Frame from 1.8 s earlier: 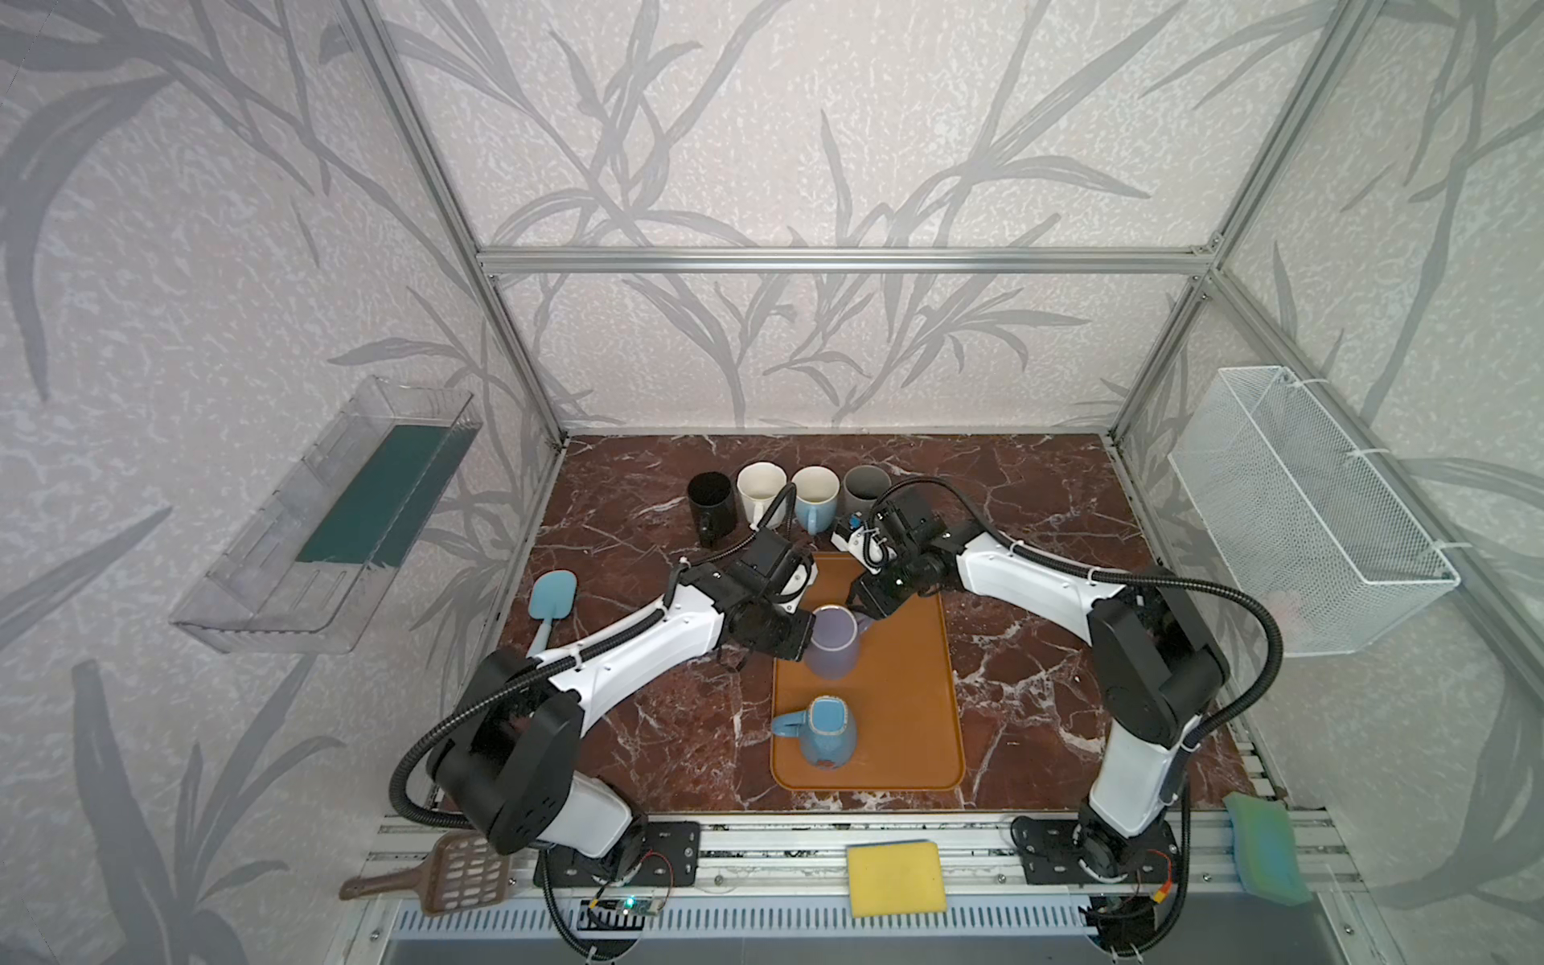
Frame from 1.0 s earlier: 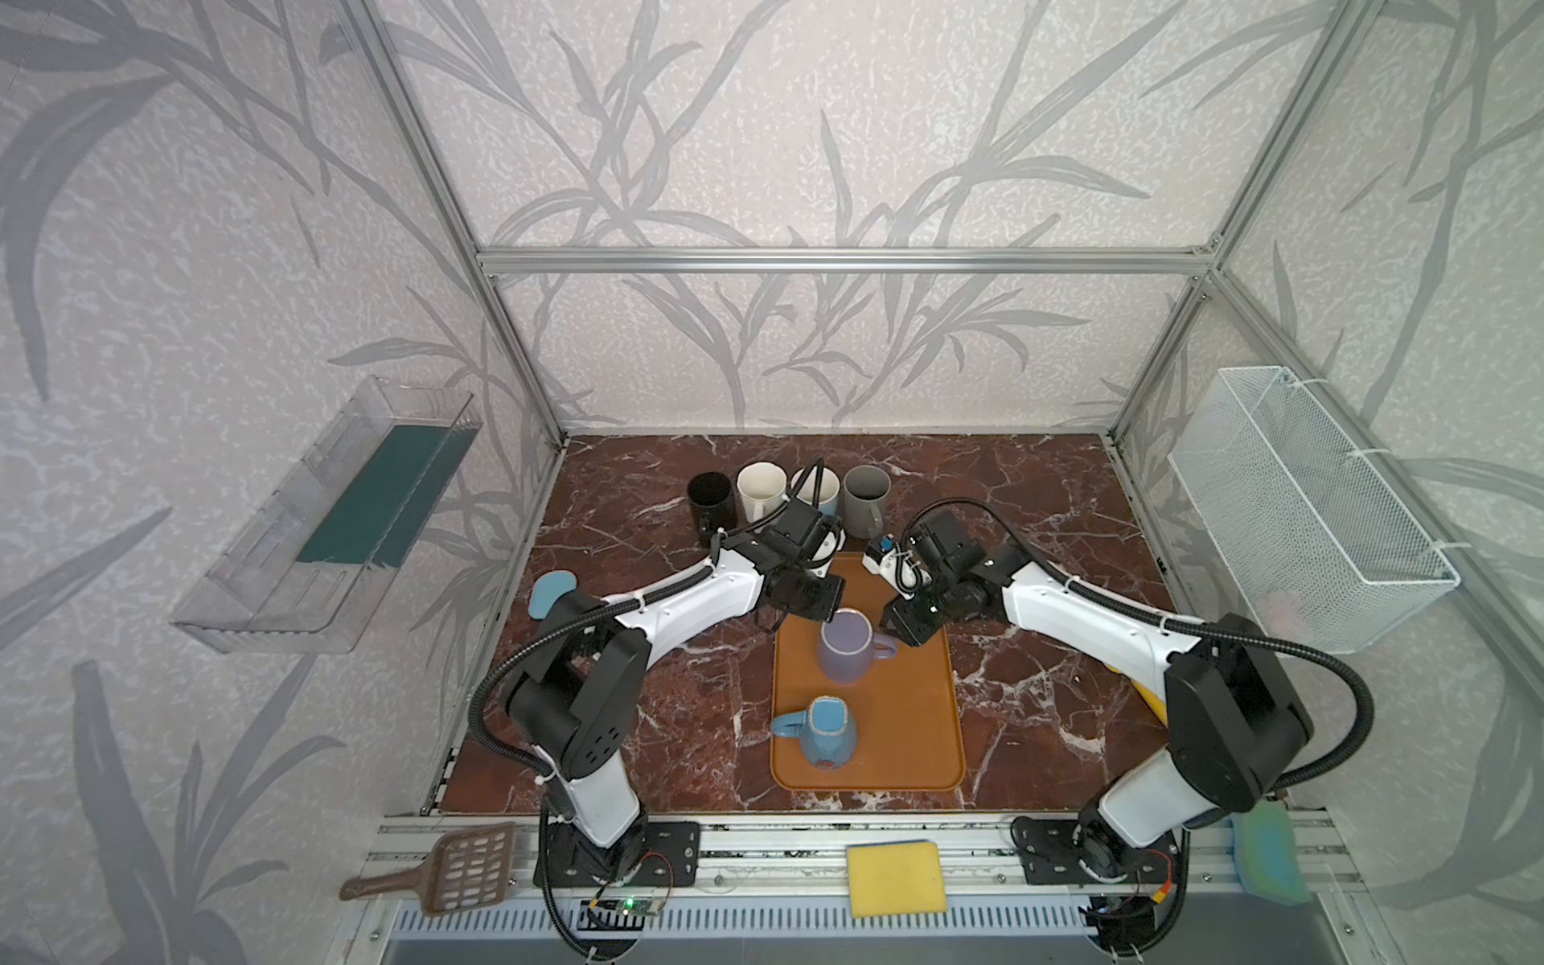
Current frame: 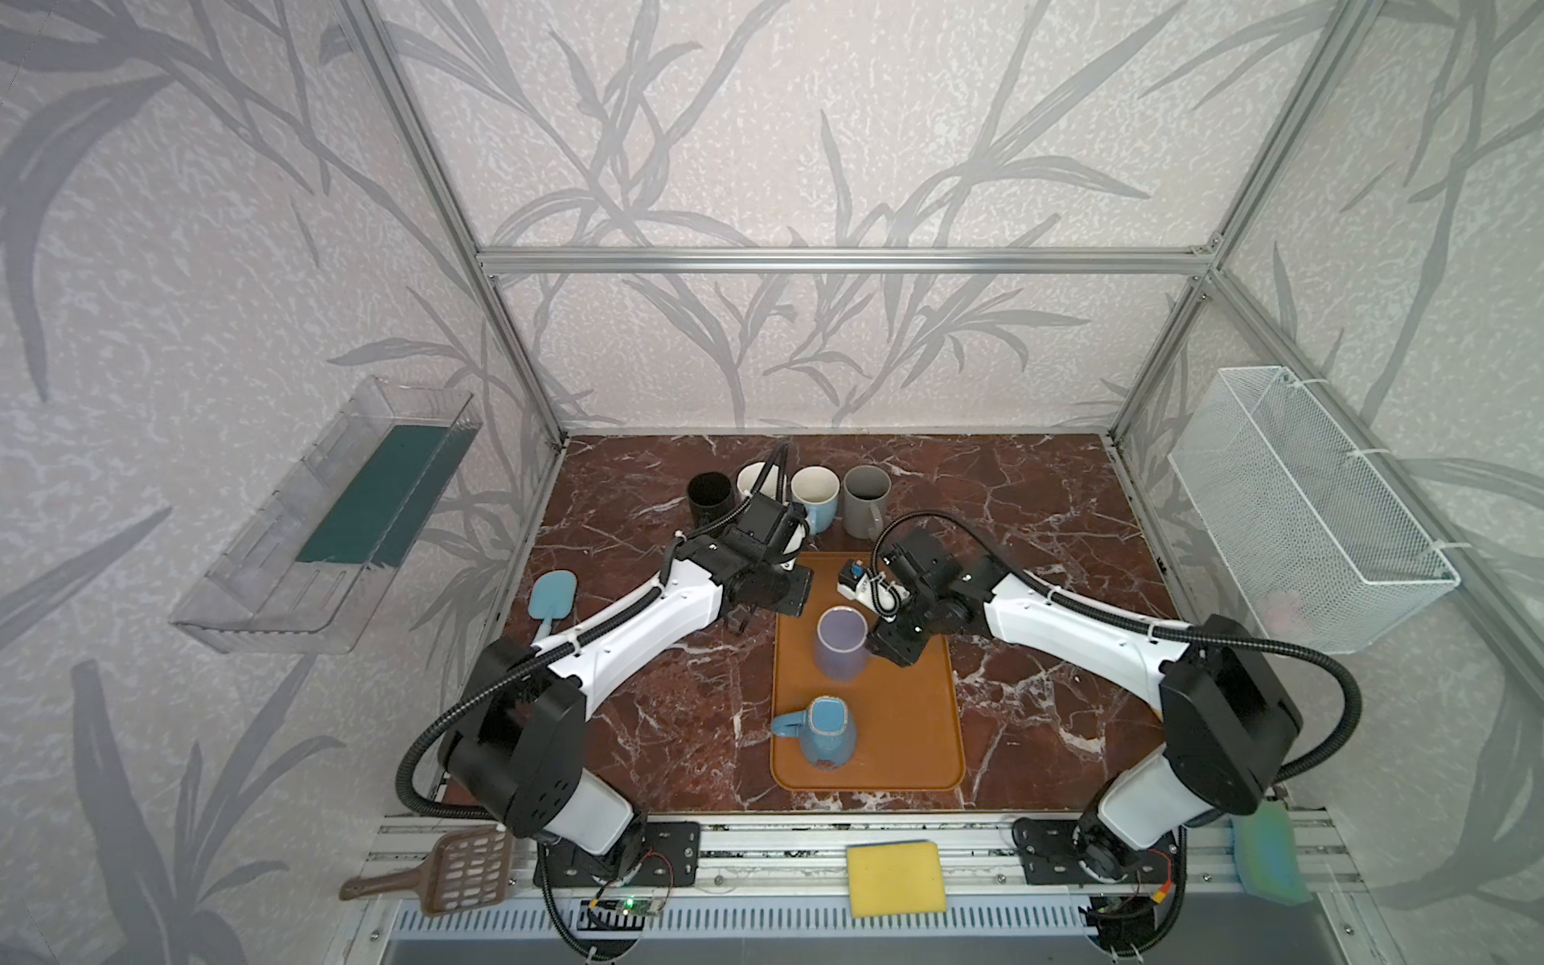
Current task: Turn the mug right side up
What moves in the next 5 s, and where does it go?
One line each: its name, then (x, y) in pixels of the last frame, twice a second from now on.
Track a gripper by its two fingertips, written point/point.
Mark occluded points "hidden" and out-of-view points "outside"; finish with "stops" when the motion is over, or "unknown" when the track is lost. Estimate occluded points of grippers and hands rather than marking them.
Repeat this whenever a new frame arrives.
purple mug: (842, 639) (836, 639) (831, 639) (827, 639) (825, 638) (823, 637) (821, 631) (845, 599) (850, 545) (848, 496) (843, 481)
robot's left gripper: (794, 590)/(796, 591) (783, 589)/(784, 590) (779, 591)/(780, 591) (775, 593)/(776, 594) (769, 592)/(770, 592) (767, 596)/(769, 597) (769, 594)/(770, 594) (770, 576)/(774, 577) (782, 565)/(792, 567) (810, 548)/(822, 549) (814, 537)/(824, 538)
robot's right gripper: (869, 651)/(886, 625) (863, 654)/(874, 633) (861, 653)/(868, 637) (858, 648)/(864, 633) (856, 651)/(862, 635) (854, 652)/(860, 636) (853, 649)/(857, 640) (871, 629)/(876, 622) (868, 578)/(873, 575) (854, 527)/(858, 525) (848, 509)/(850, 506)

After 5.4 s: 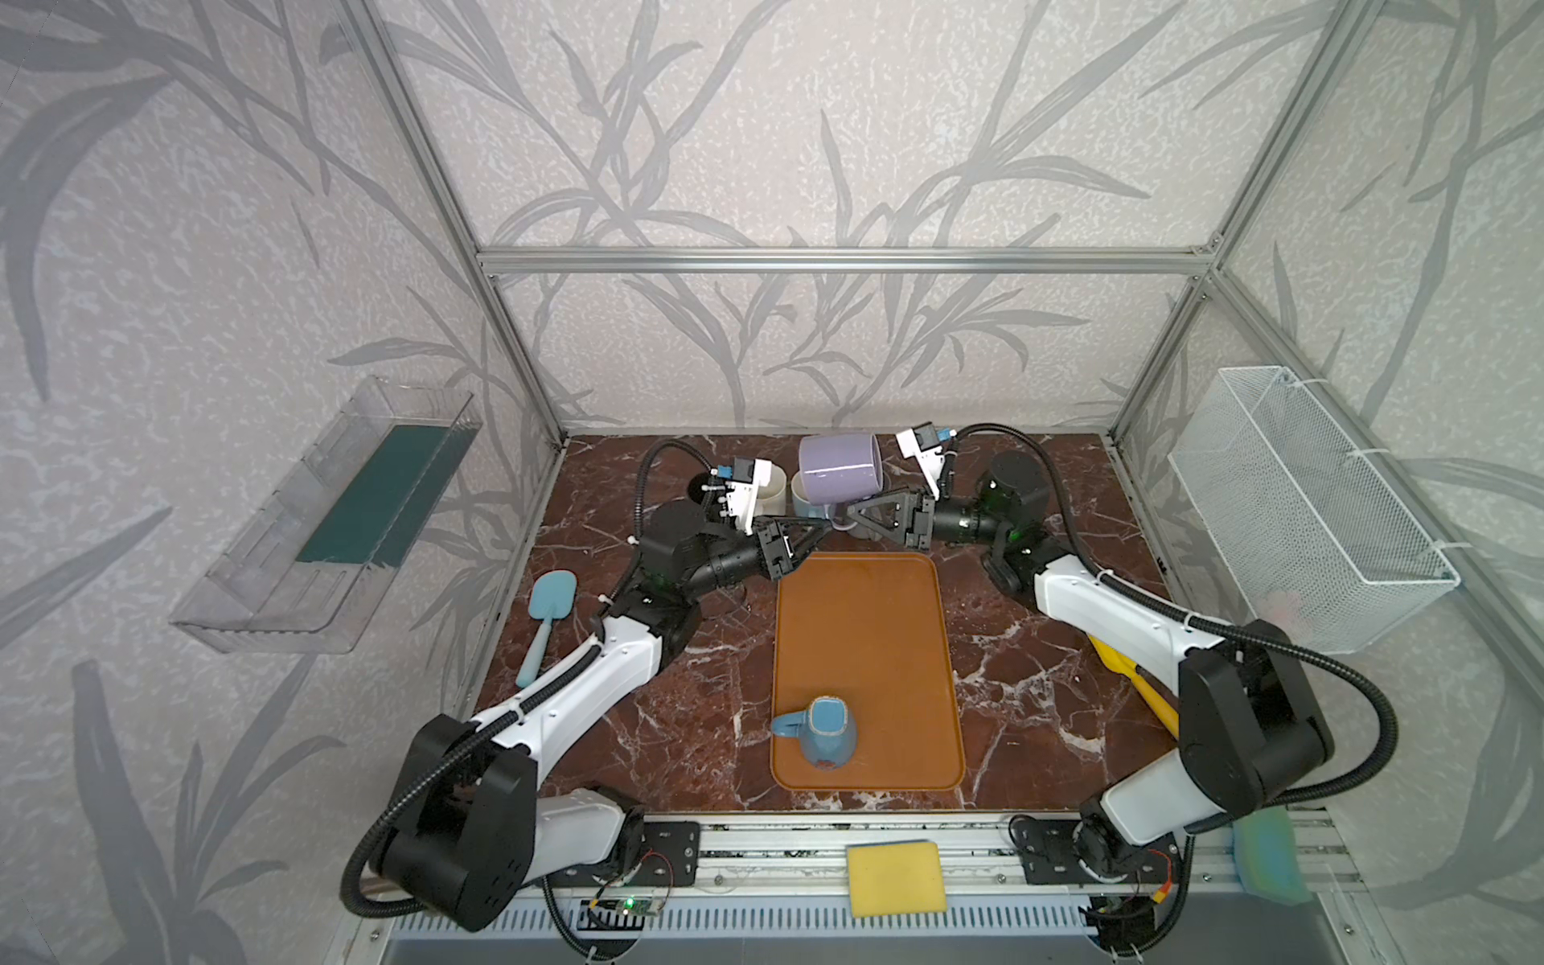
purple mug: (839, 470) (837, 470) (835, 470) (832, 470) (829, 470) (822, 474) (805, 495) (778, 535) (742, 562) (704, 570) (681, 561)
robot's left gripper: (821, 523)/(829, 525) (830, 513)/(834, 514) (832, 512)/(835, 513) (833, 513)/(835, 513) (831, 512)/(833, 512) (824, 514)/(826, 514) (802, 532)/(807, 532) (772, 583)/(778, 582) (735, 599)/(741, 597) (700, 606)/(708, 603) (670, 594)/(678, 592)
robot's right gripper: (848, 509)/(849, 507) (847, 511)/(846, 508) (843, 512)/(843, 509) (840, 513)/(839, 510) (835, 512)/(835, 509) (833, 520)/(833, 515) (838, 535)/(839, 530) (857, 530)/(859, 528) (867, 527)/(869, 524) (876, 529)/(878, 526) (881, 529)/(884, 525)

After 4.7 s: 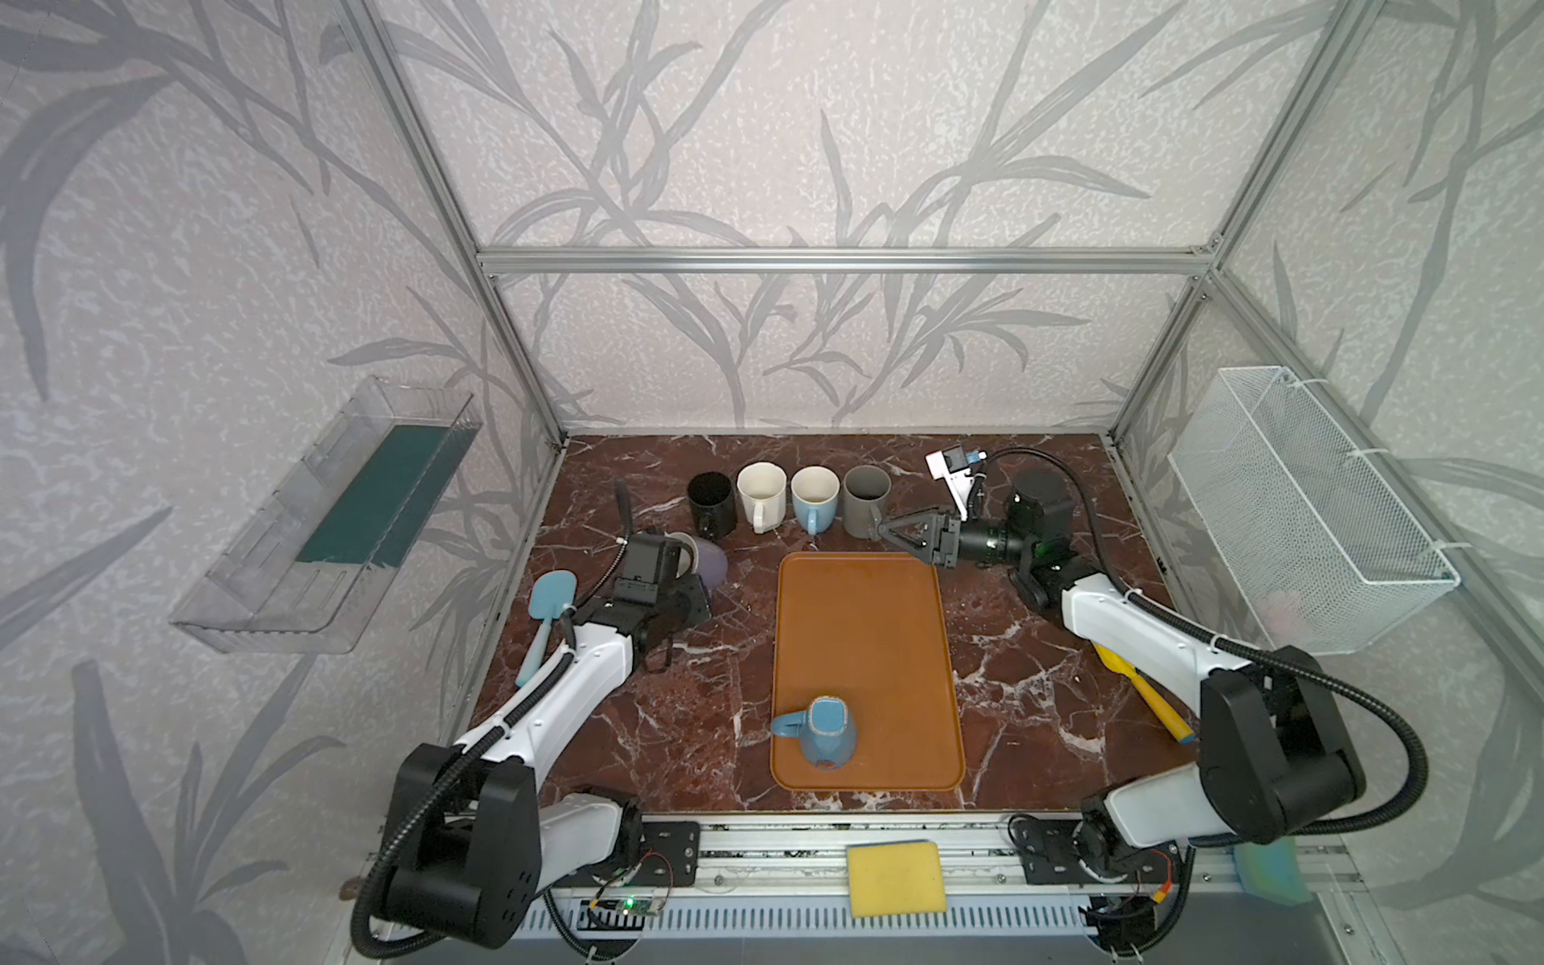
purple mug: (692, 567) (673, 557) (663, 543) (661, 514) stops
robot's left gripper: (688, 600)/(696, 598) (665, 592)/(673, 590) (652, 587)/(661, 586) (649, 547)/(657, 547) (648, 529)/(656, 529) (648, 531)/(655, 532) (649, 527)/(657, 527) (644, 526)/(667, 528) (637, 519)/(666, 521) (634, 535)/(665, 532) (644, 554)/(675, 546)
robot's right gripper: (880, 528)/(882, 525) (884, 529)/(886, 526) (890, 530)/(892, 527) (902, 533)/(905, 530) (910, 537)/(913, 534) (910, 538)/(913, 535) (910, 539)/(913, 535) (910, 542)/(914, 538) (899, 562)/(905, 557) (834, 628)/(840, 611) (814, 696)/(818, 672)

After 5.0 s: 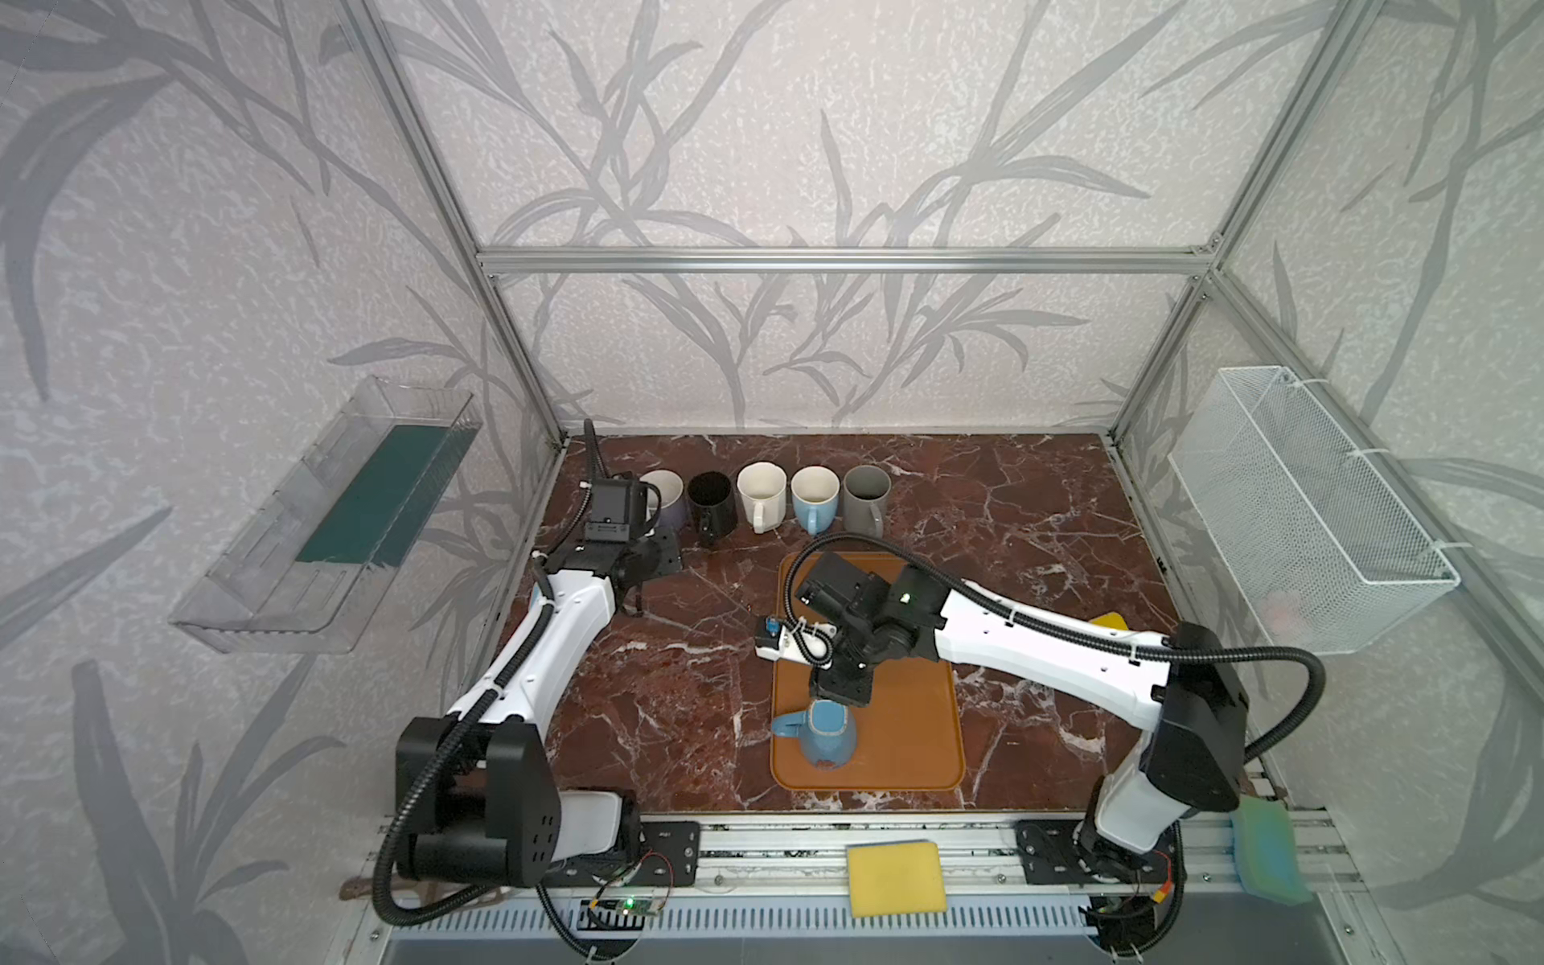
blue mug with red flower: (823, 729) (823, 729) (822, 733) (818, 742) (818, 743) (818, 743) (818, 743) (818, 737) (824, 691) (823, 655) (823, 647)
robot's left gripper: (645, 555)/(675, 547) (655, 564)/(683, 556) (690, 568)/(718, 564) (700, 574)/(728, 572) (728, 628)/(758, 630) (713, 672)/(744, 674) (712, 674)/(742, 675) (717, 669)/(748, 671) (727, 662)/(757, 664) (757, 648)/(784, 653) (774, 644)/(802, 651)
robot's right gripper: (814, 698)/(818, 674) (807, 721)/(809, 690) (817, 735)/(820, 687) (819, 750)/(822, 694) (819, 758)/(826, 704) (812, 762)/(823, 704) (813, 757)/(827, 700) (816, 756)/(830, 704) (823, 706)/(840, 662) (819, 664)/(830, 621) (831, 650)/(845, 606)

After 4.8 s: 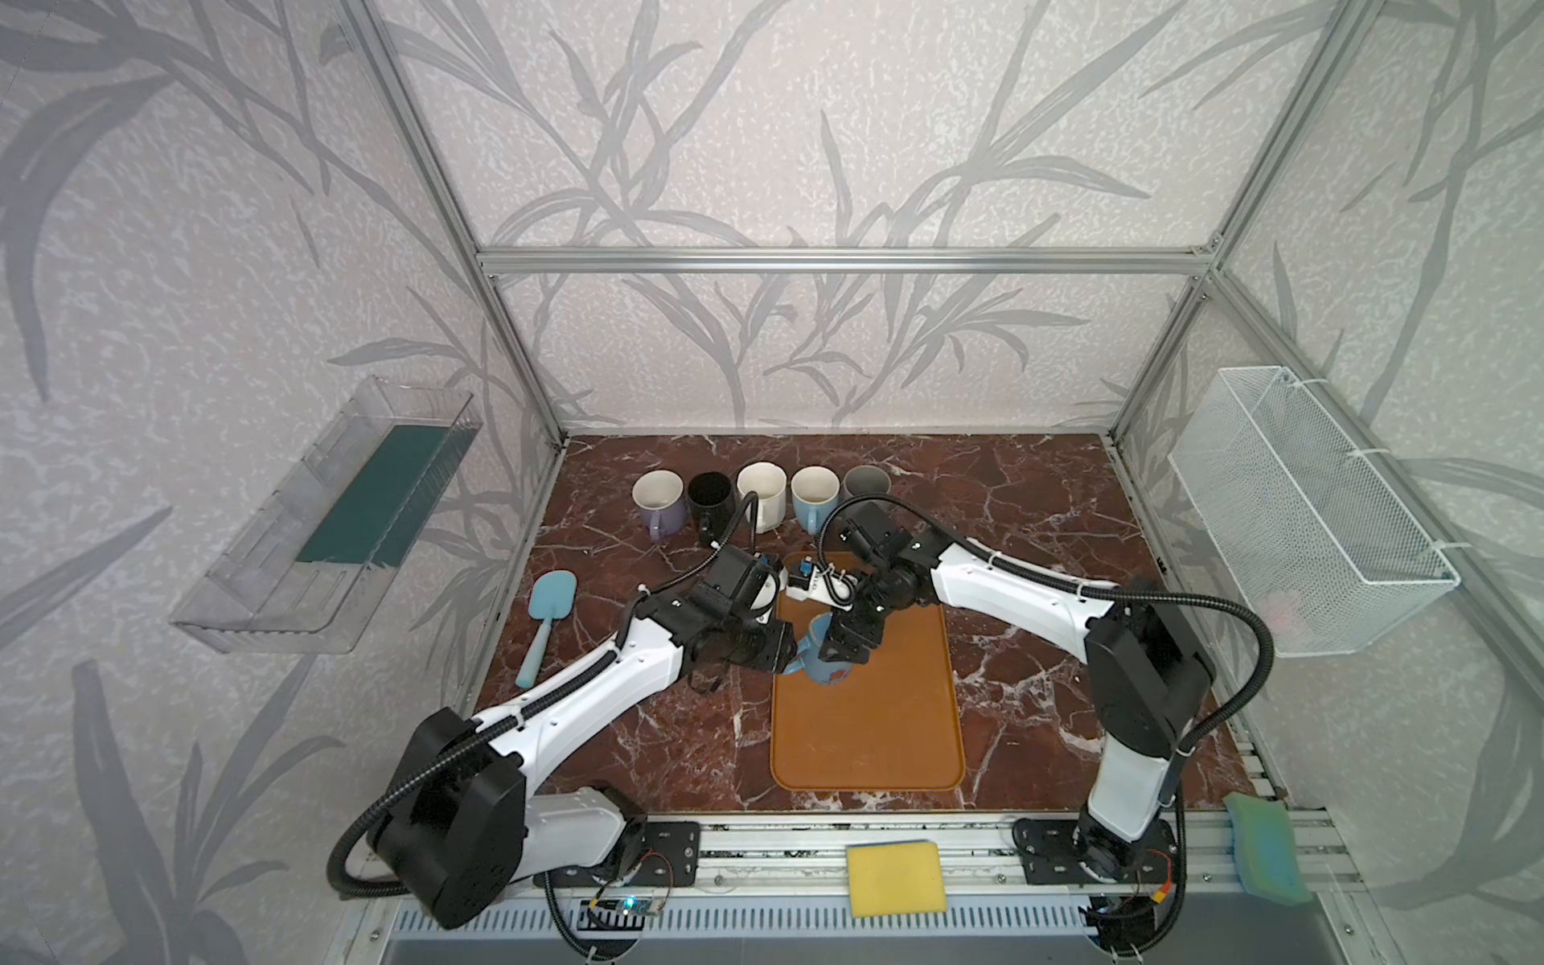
blue mug with red flower: (823, 647) (823, 647) (824, 645) (828, 642) (833, 637) (835, 634) (836, 632) (842, 628) (843, 615) (840, 572) (844, 548)
robot's left gripper: (769, 646)/(796, 652) (782, 647)/(808, 657) (783, 641)/(805, 656) (802, 647)/(820, 664) (813, 644)/(828, 658) (819, 644)/(825, 650) (821, 643)/(827, 649) (827, 646)/(833, 652) (827, 634)/(834, 639) (822, 595)/(829, 598) (830, 575)/(837, 577)
robot's right gripper: (822, 657)/(834, 613) (851, 629)/(874, 588) (868, 611)/(902, 580) (882, 593)/(920, 569) (898, 594)/(938, 575) (899, 594)/(938, 576) (902, 605)/(941, 591) (903, 602)/(937, 594) (901, 595)/(928, 593) (892, 596)/(912, 596) (859, 594)/(871, 594)

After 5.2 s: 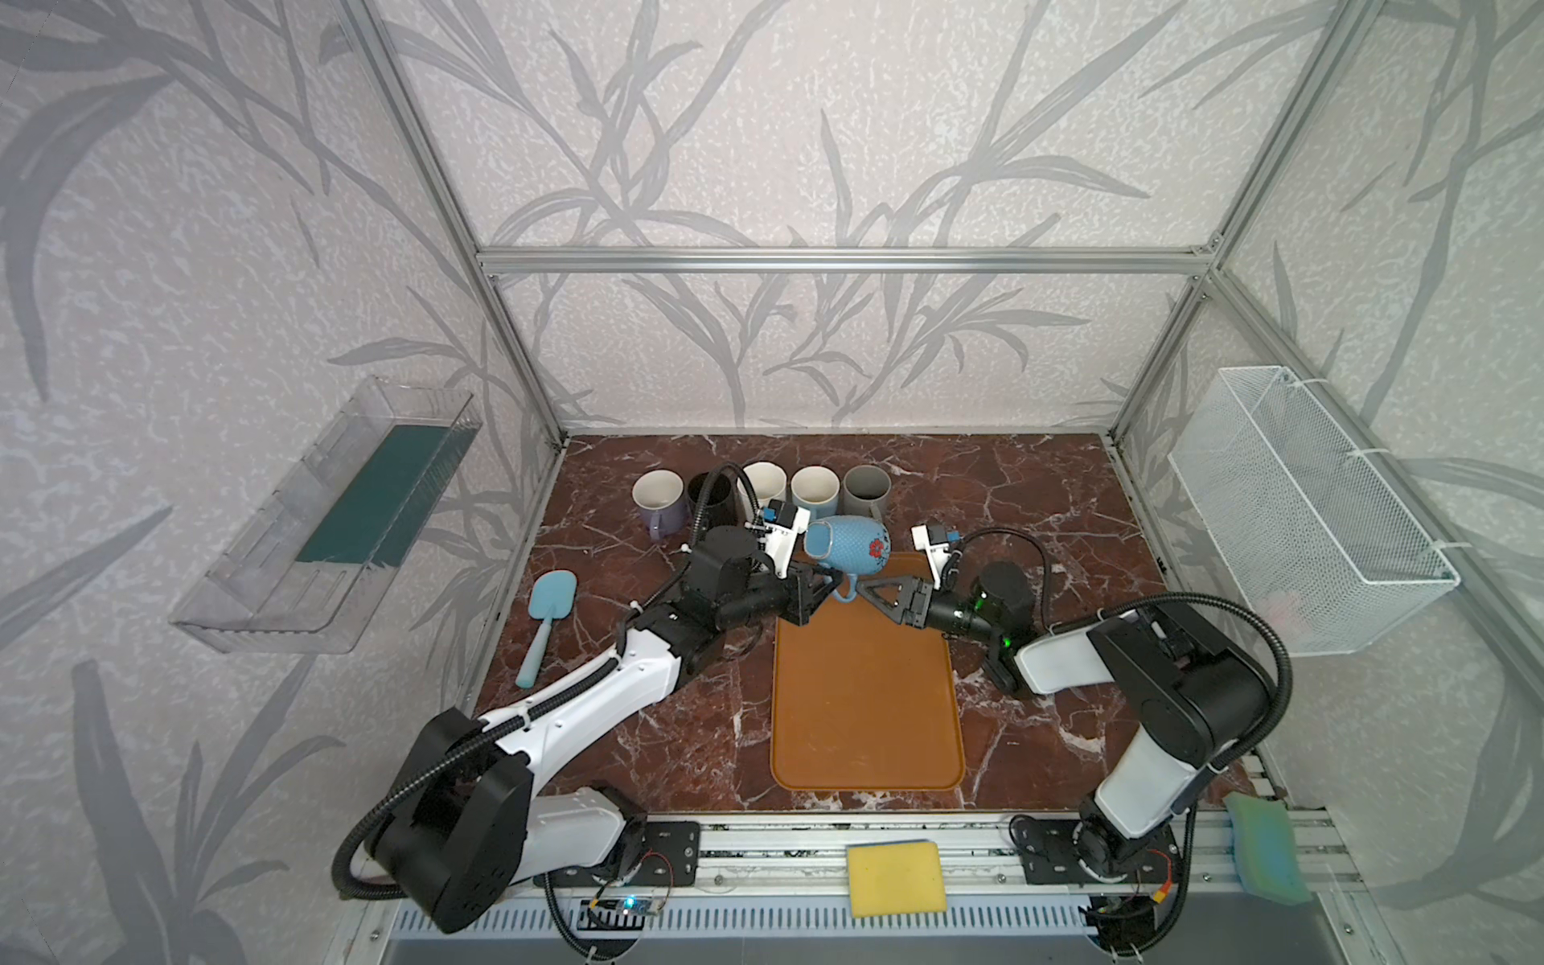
blue mug with red flower: (847, 545) (847, 536) (849, 526) stops
robot's left gripper: (834, 573)/(839, 575) (836, 564)/(842, 565) (841, 557)/(846, 558) stops
robot's right gripper: (857, 587)/(865, 588) (855, 578)/(859, 578) (856, 556)/(857, 554) (860, 549)/(859, 547) (860, 548)/(859, 547) (860, 549)/(860, 548) (861, 556)/(862, 554) (858, 569)/(861, 566) (853, 564)/(855, 560) stops

